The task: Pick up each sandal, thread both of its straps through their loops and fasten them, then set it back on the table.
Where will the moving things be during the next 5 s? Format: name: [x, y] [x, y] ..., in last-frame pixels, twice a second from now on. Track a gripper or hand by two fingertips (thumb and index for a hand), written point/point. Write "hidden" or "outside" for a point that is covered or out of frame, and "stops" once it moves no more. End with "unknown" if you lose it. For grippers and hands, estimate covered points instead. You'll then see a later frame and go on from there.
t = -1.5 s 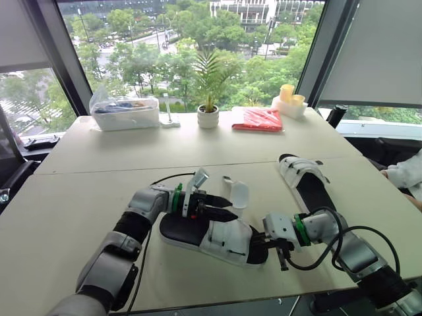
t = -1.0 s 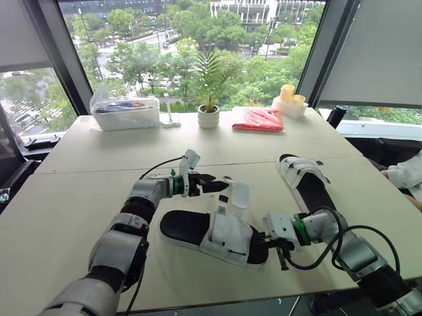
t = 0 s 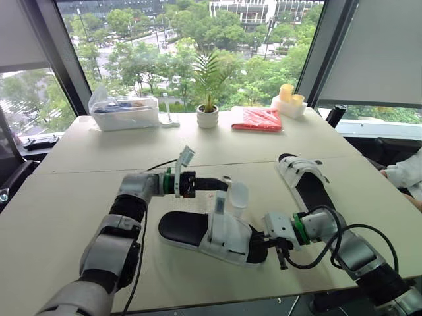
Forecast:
left gripper: [226, 188]/[229, 187] [223, 192]/[227, 195] [220, 196]/[225, 203] [221, 198]/[227, 204] [226, 198]/[231, 201] [231, 197]/[235, 197] [257, 192]/[260, 192] [245, 199]/[248, 198] [218, 194]/[221, 203] [200, 213]/[203, 219] [196, 227]/[198, 230]

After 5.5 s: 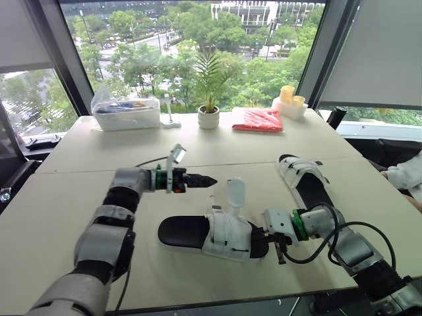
white and black sandal: [214, 236] [213, 236] [213, 236] [213, 236] [213, 236] [213, 236] [214, 236] [213, 236] [214, 236] [219, 236] [223, 236]
left gripper: [215, 182]/[218, 181] [246, 193]/[249, 192] [259, 173]/[261, 172] [254, 155]/[256, 153] [254, 181]/[254, 184] [255, 219]/[253, 226] [268, 232]/[250, 263] [226, 249]/[217, 279] [211, 262]/[211, 289] [236, 267]/[247, 288] [259, 272]/[273, 283]
right gripper: [251, 234]/[252, 240] [250, 234]/[251, 240] [250, 234]/[251, 240] [250, 234]/[251, 240] [250, 234]/[251, 240] [251, 234]/[252, 240] [251, 234]/[252, 240] [250, 233]/[251, 239] [251, 233]/[252, 240] [256, 235]/[257, 242] [261, 237]/[261, 244]
human hand: [381, 172]/[386, 178] [379, 172]/[384, 177] [379, 172]/[384, 177] [379, 172]/[384, 177] [380, 172]/[384, 177] [380, 172]/[385, 178] [381, 172]/[386, 178] [379, 172]/[383, 178] [380, 174]/[385, 179] [388, 177]/[392, 182] [394, 180]/[398, 184]

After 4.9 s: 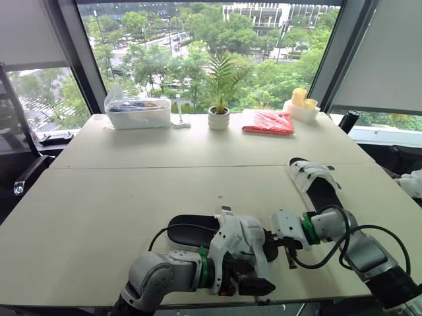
left gripper: [256, 271]/[276, 288] [252, 259]/[256, 258] [240, 228]/[243, 227] [250, 220]/[252, 219] [247, 226]/[250, 225] [244, 233]/[248, 231] [243, 241]/[247, 240] [241, 241]/[245, 260] [224, 248]/[227, 287] [220, 254]/[225, 292] [232, 260]/[238, 296]
right gripper: [260, 237]/[261, 244] [258, 237]/[259, 243] [253, 236]/[254, 243] stops
human hand: [394, 180]/[398, 184] [391, 178]/[395, 183] [383, 174]/[387, 180] [380, 172]/[385, 178] [380, 172]/[385, 179] [380, 172]/[386, 180] outside outside outside outside outside

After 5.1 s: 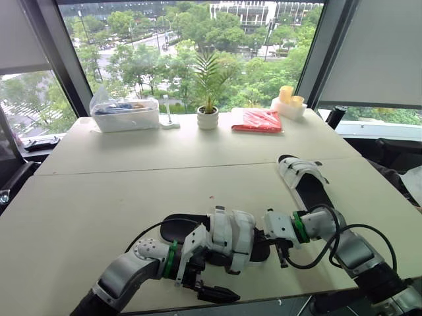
left gripper: [234, 263]/[241, 298] [245, 279]/[247, 282] [224, 290]/[223, 294] [225, 258]/[224, 263] [238, 234]/[238, 236] [248, 217]/[250, 215] [248, 215]/[250, 213] [252, 213]/[257, 209] [245, 212]/[243, 231] [244, 227]/[227, 259] [246, 266]/[227, 282]

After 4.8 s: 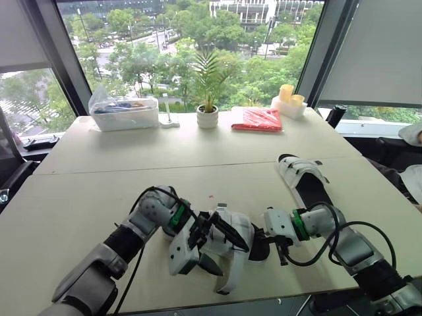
left gripper: [249, 251]/[224, 275] [242, 289]/[231, 294] [244, 257]/[218, 275] [255, 275]/[229, 288] [250, 282]/[244, 282] [252, 231]/[248, 233] [253, 201]/[250, 204] [250, 203]/[247, 206] [247, 213]/[245, 215] [233, 191]/[233, 196] [204, 162]/[215, 181]

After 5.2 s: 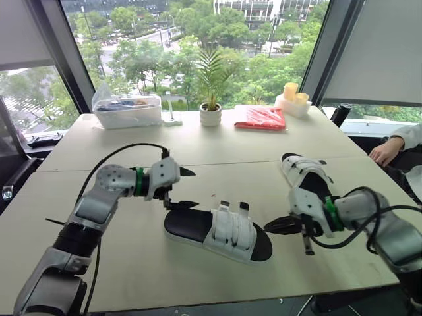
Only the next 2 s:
white and black sandal: [218, 235] [218, 235] [222, 240] [201, 210] [179, 180]
left gripper: [196, 174]/[200, 203] [224, 197]/[215, 227] [250, 221]/[241, 228] [217, 189]/[211, 197] [184, 158]/[181, 165]
right gripper: [263, 228]/[266, 230] [270, 205]/[273, 207] [274, 205]/[277, 206] [270, 204]/[273, 206] [267, 204]/[269, 206]
human hand: [384, 165]/[376, 163] [384, 165]/[376, 163] [382, 164]/[375, 161] [386, 167]/[379, 164] [391, 169]/[383, 166]

